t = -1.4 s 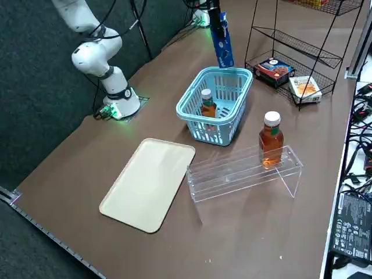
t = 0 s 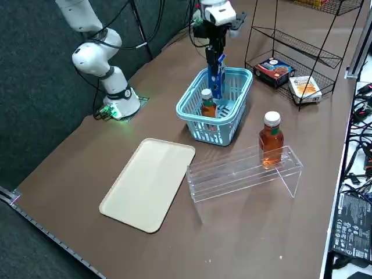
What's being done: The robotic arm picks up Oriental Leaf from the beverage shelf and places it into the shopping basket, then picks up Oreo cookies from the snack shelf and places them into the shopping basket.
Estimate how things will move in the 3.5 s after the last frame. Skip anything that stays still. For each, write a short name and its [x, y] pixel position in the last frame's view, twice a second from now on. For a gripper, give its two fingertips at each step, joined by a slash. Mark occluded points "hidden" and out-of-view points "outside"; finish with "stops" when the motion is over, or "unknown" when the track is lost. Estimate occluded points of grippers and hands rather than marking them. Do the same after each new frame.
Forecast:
blue Oreo cookie box: [217, 76] [218, 86] [219, 95] [220, 102] stops
gripper: [215, 73]/[220, 65] [220, 85]/[225, 77] [222, 94]/[227, 86] [223, 93]/[231, 81] [223, 79]/[231, 67] [217, 57]/[227, 45] [205, 48]/[217, 36] [197, 48]/[210, 35]

